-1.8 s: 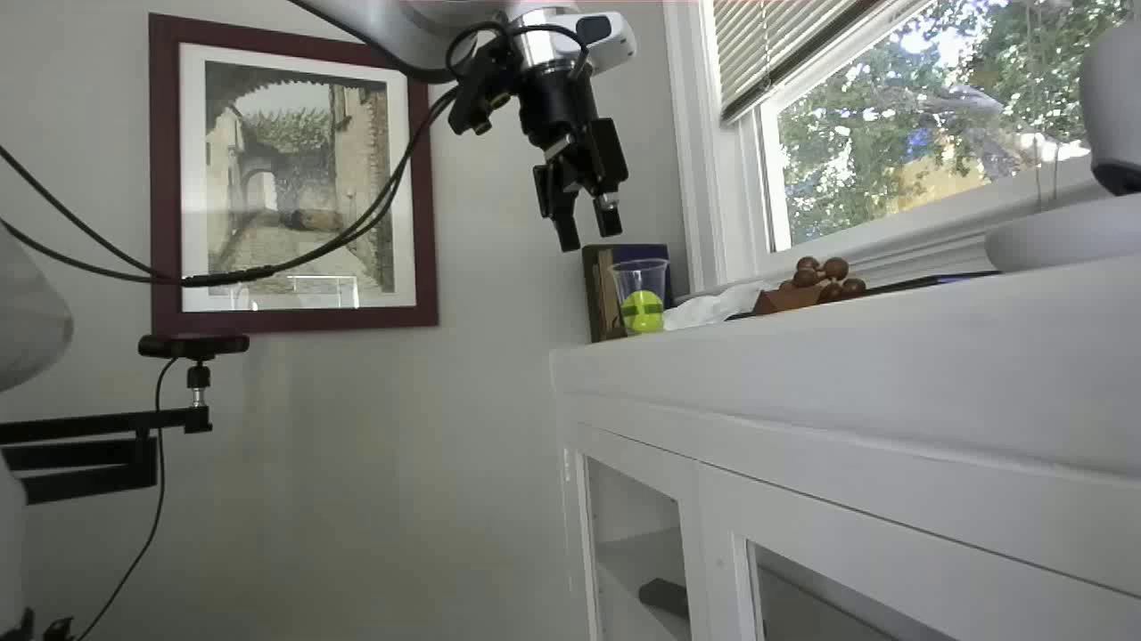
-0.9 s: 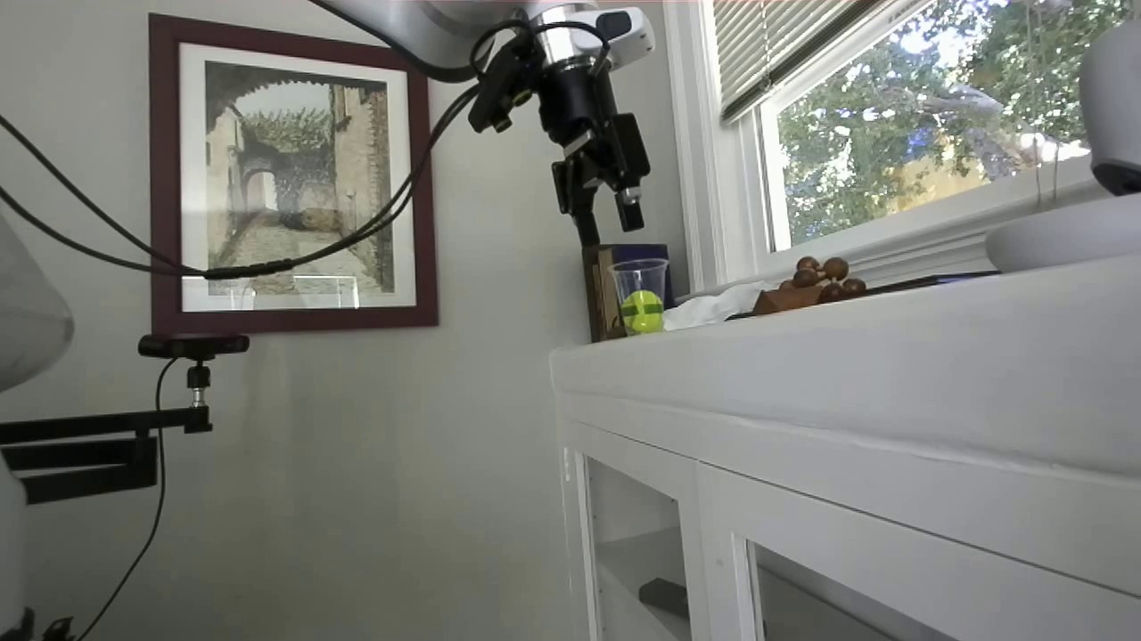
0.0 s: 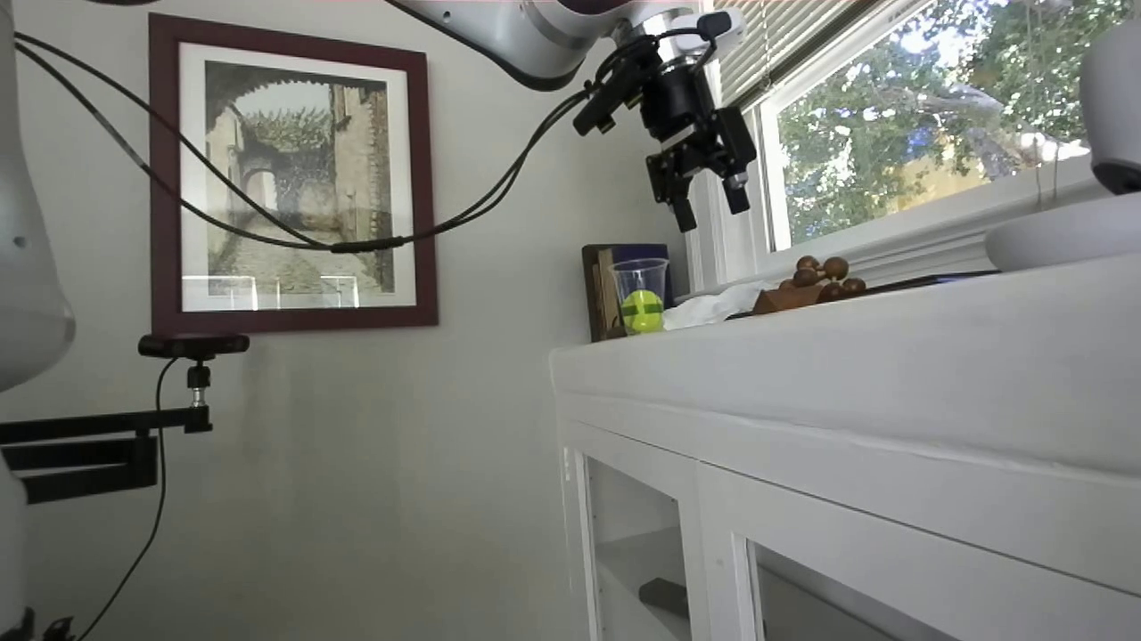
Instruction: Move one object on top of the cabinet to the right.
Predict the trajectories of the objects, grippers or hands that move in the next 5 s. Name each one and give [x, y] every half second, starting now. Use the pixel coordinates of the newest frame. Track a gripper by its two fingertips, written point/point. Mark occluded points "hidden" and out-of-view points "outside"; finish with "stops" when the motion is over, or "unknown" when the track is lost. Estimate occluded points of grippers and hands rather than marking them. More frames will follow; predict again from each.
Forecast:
gripper: [740, 213]/[692, 230] [759, 236]/[717, 249] [753, 235]/[715, 247] [755, 243]/[717, 254] [767, 260]/[728, 268] [758, 279]/[730, 283] [756, 288]/[739, 289] [764, 297]/[748, 298] [763, 306]/[751, 306] stops

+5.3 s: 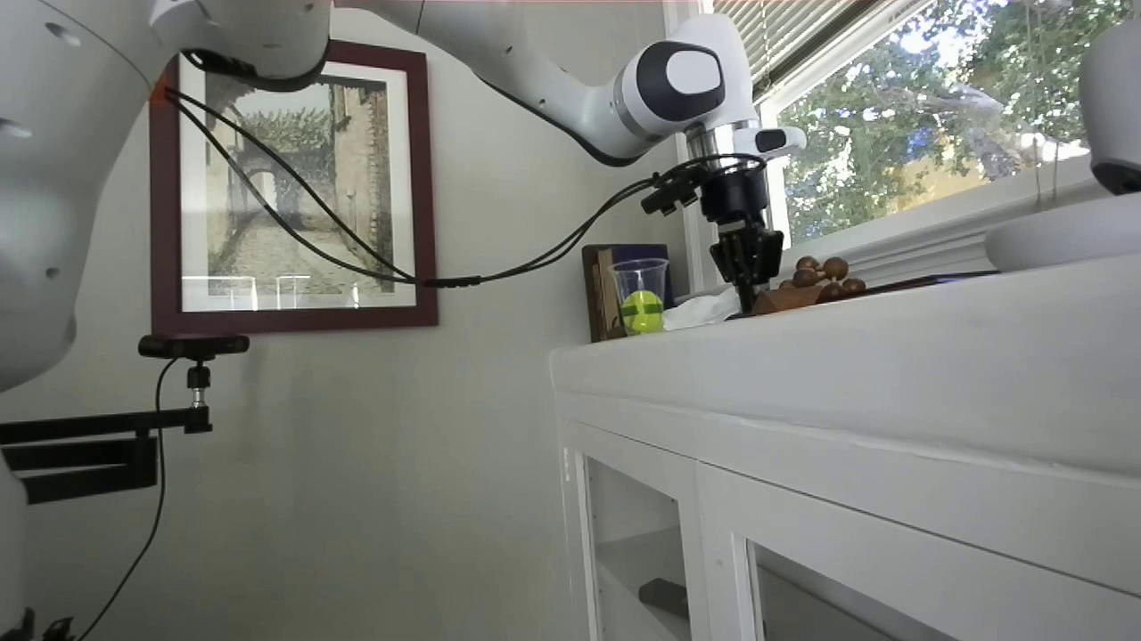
small dark object: hidden hidden hidden hidden hidden hidden [761, 253] [807, 244] [869, 233] [906, 249] hidden
gripper: [762, 313]/[752, 313] [764, 313]/[753, 313] [766, 314]/[756, 314] [765, 315]/[761, 315] [765, 314]/[761, 314] [764, 307]/[760, 307] [756, 273]/[753, 273] [820, 217]/[816, 218] [886, 217]/[882, 219] [918, 248]/[914, 249] [932, 281]/[927, 281]

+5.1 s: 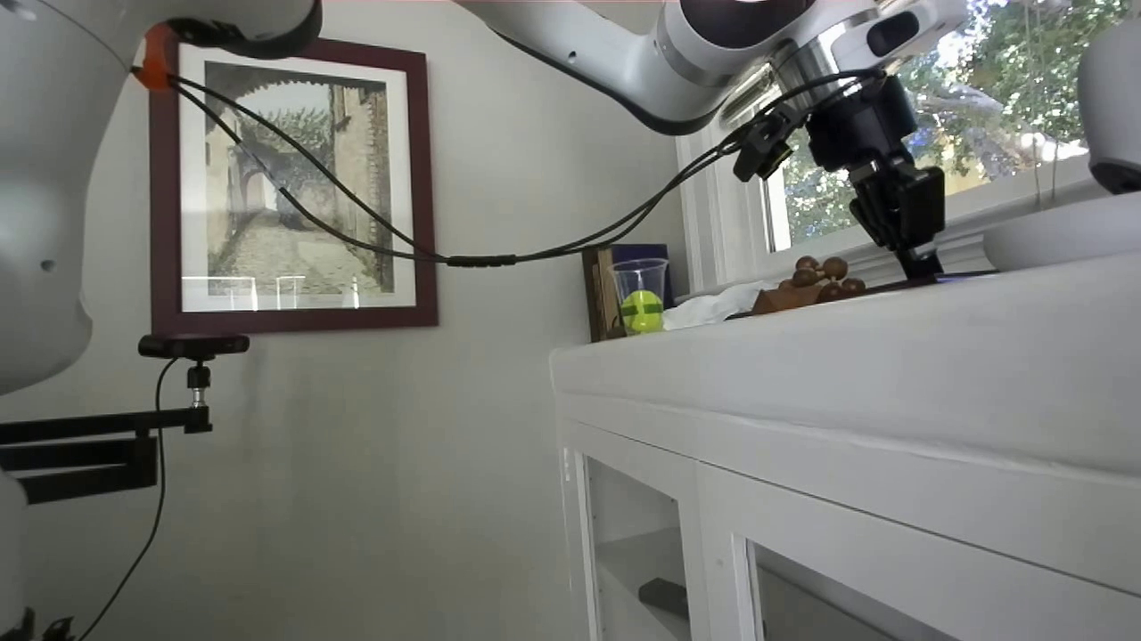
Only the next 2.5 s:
gripper: [933, 285]/[928, 285] [935, 287]/[930, 287] [942, 286]/[918, 286] [953, 231]/[901, 247] [831, 176]/[797, 202] [742, 187]/[719, 206]

